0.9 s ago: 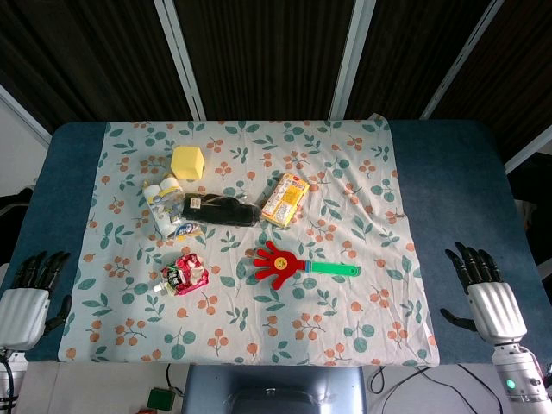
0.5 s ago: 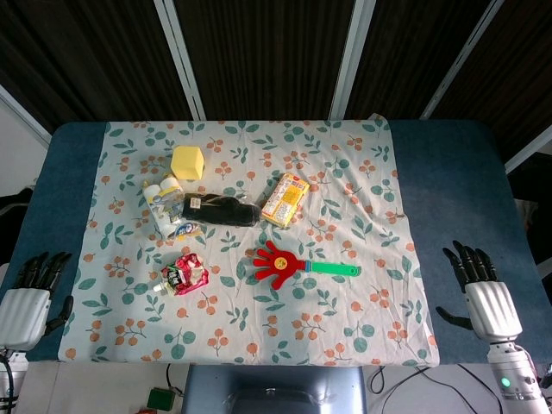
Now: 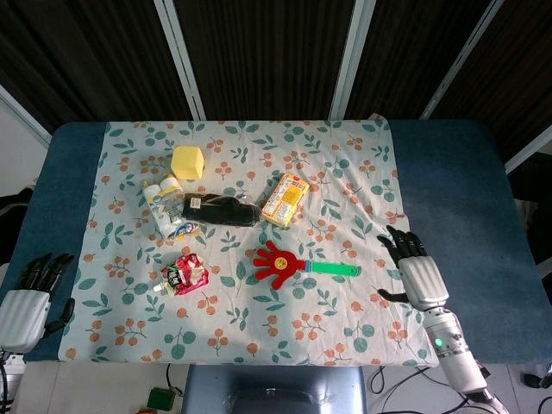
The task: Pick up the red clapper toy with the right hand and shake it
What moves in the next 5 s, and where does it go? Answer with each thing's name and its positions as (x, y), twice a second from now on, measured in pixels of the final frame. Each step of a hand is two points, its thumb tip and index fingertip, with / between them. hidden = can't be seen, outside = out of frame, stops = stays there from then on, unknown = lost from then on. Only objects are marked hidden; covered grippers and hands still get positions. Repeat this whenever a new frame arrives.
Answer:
red hand-shaped clapper toy with green handle: (297, 265) (297, 265) (297, 265) (297, 265) (297, 265) (295, 263) (292, 259) (288, 256) (281, 249) (282, 246) (275, 254)
right robot hand: (379, 291)/(378, 236) (334, 276)/(334, 253) (320, 278)/(320, 257) (317, 276)/(317, 259) (316, 275)/(317, 262) (315, 273)/(315, 260) (312, 269)/(313, 258) (307, 267)/(309, 256) (300, 265)/(302, 252) (301, 264)/(304, 250) (296, 270)/(299, 255)

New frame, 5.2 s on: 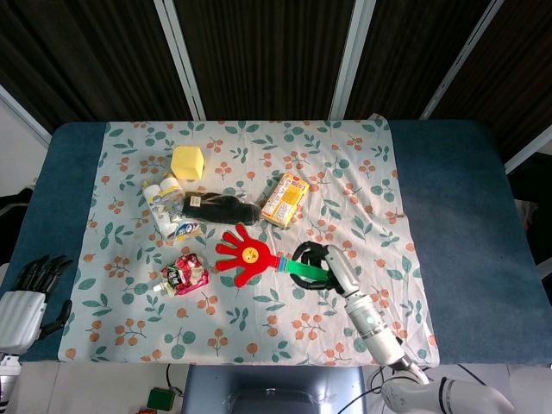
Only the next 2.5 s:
red hand-shaped clapper toy with green handle: (268, 260) (295, 241) (288, 255) (279, 271) (285, 268) (285, 268)
right robot hand: (291, 274)/(293, 260) (313, 262)/(316, 246) (307, 271)/(309, 256) (298, 282)/(300, 268) (317, 285)/(311, 241) (386, 289)/(388, 233)

